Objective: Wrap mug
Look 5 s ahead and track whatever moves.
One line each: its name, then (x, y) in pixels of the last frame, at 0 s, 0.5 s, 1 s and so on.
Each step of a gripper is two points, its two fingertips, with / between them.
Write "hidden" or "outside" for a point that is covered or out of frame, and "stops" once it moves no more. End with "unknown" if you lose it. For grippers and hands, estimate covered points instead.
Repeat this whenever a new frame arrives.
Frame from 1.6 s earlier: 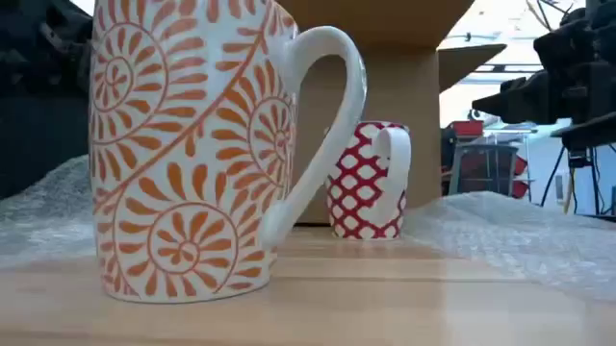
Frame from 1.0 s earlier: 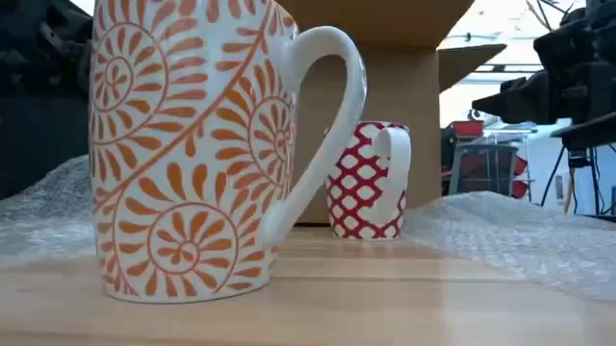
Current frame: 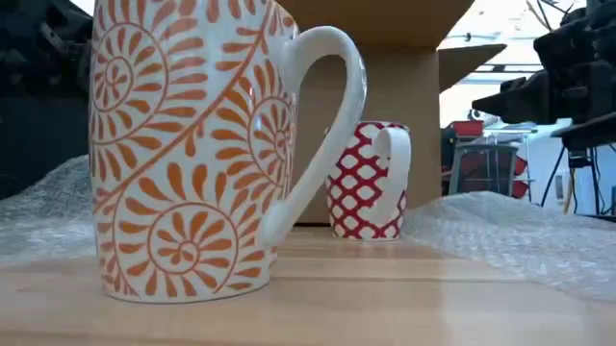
red and white patterned mug: (368, 181) (368, 181) (368, 181) (368, 181) (368, 181) (368, 181) (368, 181) (368, 181) (368, 181) (380, 176) (390, 139)
right gripper: (476, 107)/(473, 103) (476, 107)/(473, 103) (476, 107)/(473, 103) (476, 107)/(473, 103) (485, 86)/(489, 90) (497, 59)/(510, 73) (487, 62)/(502, 81) (423, 98)/(412, 101) (387, 115)/(408, 129) (398, 163)/(418, 185) (397, 142)/(415, 159)

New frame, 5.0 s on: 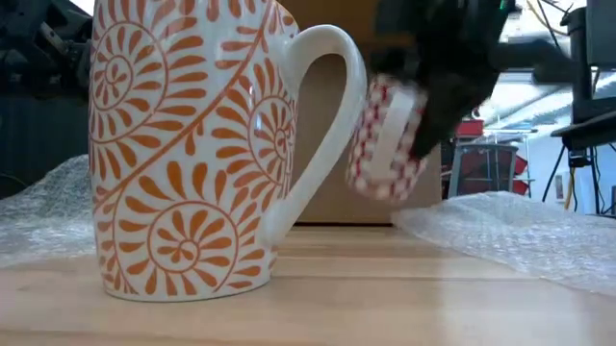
red and white patterned mug: (390, 139) (493, 157) (597, 175) stops
bubble wrap sheet: (532, 240) (532, 240) (532, 240) (532, 240) (532, 240) (532, 240) (532, 240) (532, 240) (533, 239) (536, 231) (540, 216)
right gripper: (397, 142)/(415, 159) (492, 150)/(513, 165) (587, 159)/(611, 171) outside outside outside outside outside outside outside outside

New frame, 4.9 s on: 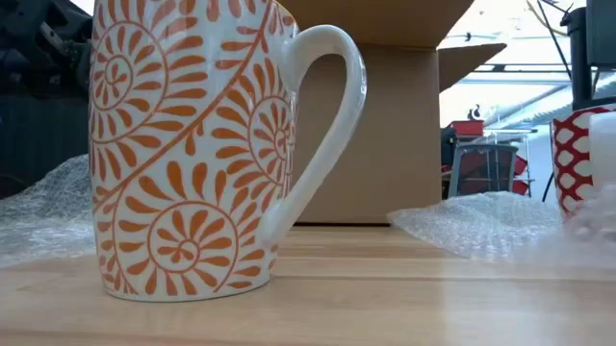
bubble wrap sheet: (541, 223) (538, 190) (535, 157) (534, 143) (534, 143) (534, 145) (535, 148) (538, 153) (539, 157) stops
right gripper: outside outside outside (589, 82)/(606, 85) (582, 86)/(600, 88) (571, 92)/(590, 94) (562, 97)/(582, 100) (556, 100)/(578, 103) (552, 102)/(576, 105) stops

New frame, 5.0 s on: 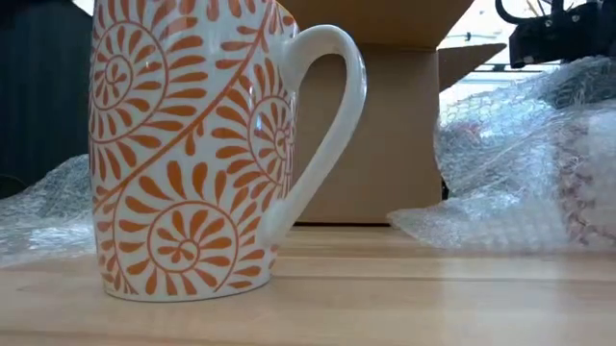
bubble wrap sheet: (539, 159) (539, 159) (539, 159) (539, 159) (543, 163) (546, 168) (551, 172) (556, 173) stops
left gripper: outside outside outside outside outside outside (589, 91)/(566, 104) (597, 93)/(573, 106) (605, 94)/(580, 108) (607, 98)/(584, 110) (605, 103)/(587, 113)
right gripper: (551, 101)/(576, 104) (551, 101)/(576, 104) (551, 101)/(576, 104) (551, 101)/(576, 104) (557, 105)/(581, 107) (564, 108)/(586, 111) (570, 111)/(592, 113) (575, 111)/(598, 113) (580, 111)/(604, 113) outside outside

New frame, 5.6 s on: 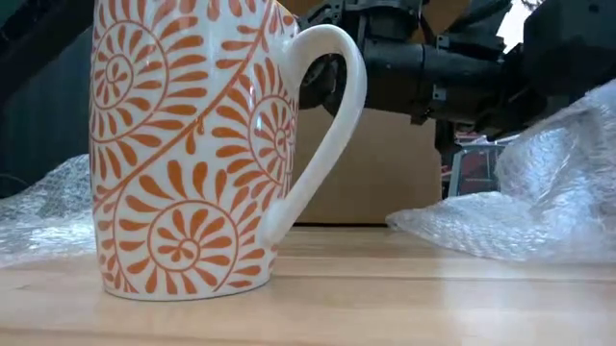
red and white patterned mug: (608, 181) (608, 181) (608, 181) (608, 181) (608, 181) (610, 178) (609, 174) (608, 169) stops
bubble wrap sheet: (571, 176) (573, 176) (575, 177) (578, 178) (579, 179) (580, 178) (582, 172) (585, 165) stops

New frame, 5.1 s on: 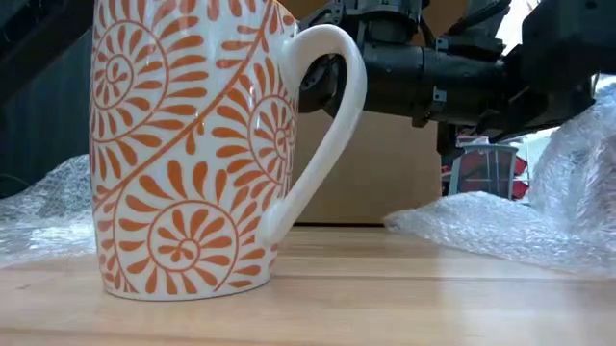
red and white patterned mug: (606, 170) (606, 177) (607, 174) (608, 171) hidden hidden hidden hidden hidden hidden (608, 149)
bubble wrap sheet: (582, 165) (581, 174) (584, 173) (593, 172) (609, 173) hidden hidden hidden hidden hidden (595, 146)
bubble wrap sheet: (509, 232) (513, 233) (517, 232) (522, 231) (531, 231) (529, 233) (527, 234) (527, 233) (529, 233) (523, 235) (517, 237)
left gripper: (595, 100)/(577, 109) (595, 101)/(578, 109) (592, 98)/(574, 102) (589, 96)/(569, 99) (587, 97)/(566, 105) (530, 151)/(503, 162) (509, 201)/(483, 205) (493, 208)/(469, 207) (489, 217)/(466, 212) (506, 182)/(488, 180) (523, 146)/(511, 148)

